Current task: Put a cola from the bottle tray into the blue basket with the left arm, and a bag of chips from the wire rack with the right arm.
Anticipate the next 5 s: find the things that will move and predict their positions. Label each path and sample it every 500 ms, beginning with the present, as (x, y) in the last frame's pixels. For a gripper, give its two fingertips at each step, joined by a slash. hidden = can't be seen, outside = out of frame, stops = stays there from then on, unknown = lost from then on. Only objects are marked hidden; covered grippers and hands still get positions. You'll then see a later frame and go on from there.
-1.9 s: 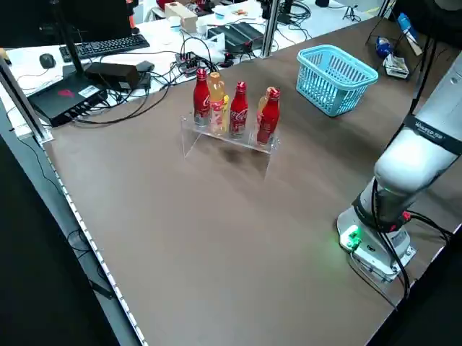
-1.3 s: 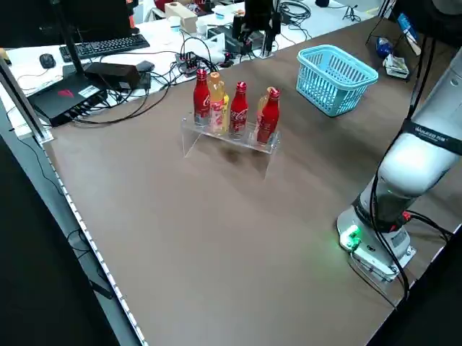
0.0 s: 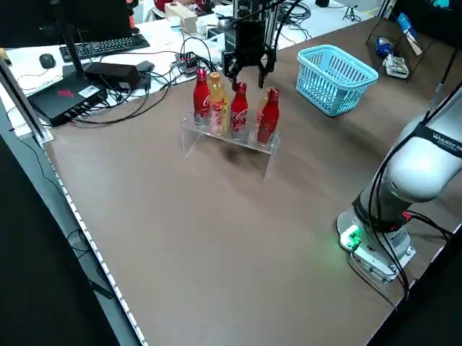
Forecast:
red cola bottle: (239, 112) (241, 112) (241, 112) (240, 113) (241, 112) (241, 112) (252, 83) (272, 58) (306, 45) (325, 55) (346, 54)
black two-finger gripper: (235, 90)/(261, 87) (238, 91)/(256, 89) (238, 92)/(253, 91) (237, 94)/(251, 92) (237, 94)/(251, 92) (238, 94)/(251, 92) (252, 59)/(264, 58) (274, 30)/(286, 29) (309, 20)/(320, 18) (328, 32)/(336, 32) (351, 31)/(356, 29)

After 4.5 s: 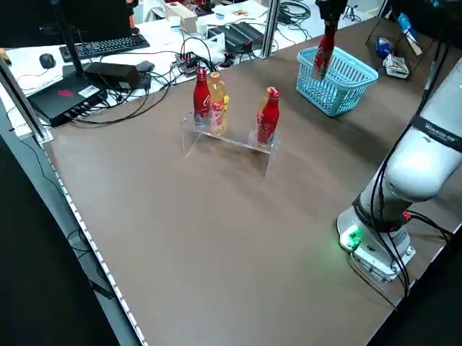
red cola bottle: (323, 55) (344, 54) (347, 63) (344, 75) (342, 85) stops
black two-finger gripper: (327, 32)/(334, 32) (349, 31)/(355, 29) (352, 43)/(356, 39) (350, 58)/(353, 53) (348, 72)/(351, 66) (347, 76)/(350, 70) (333, 60)/(337, 53) (318, 44)/(323, 36) (300, 37)/(313, 31) (281, 30)/(302, 27) (274, 27)/(297, 23)

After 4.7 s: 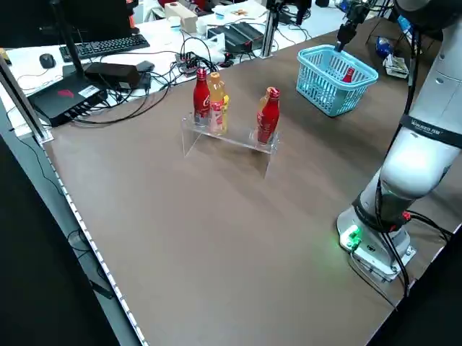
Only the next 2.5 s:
black two-finger gripper: (275, 28)/(298, 25) (273, 26)/(296, 23) (271, 25)/(294, 20) (270, 23)/(293, 18) stops

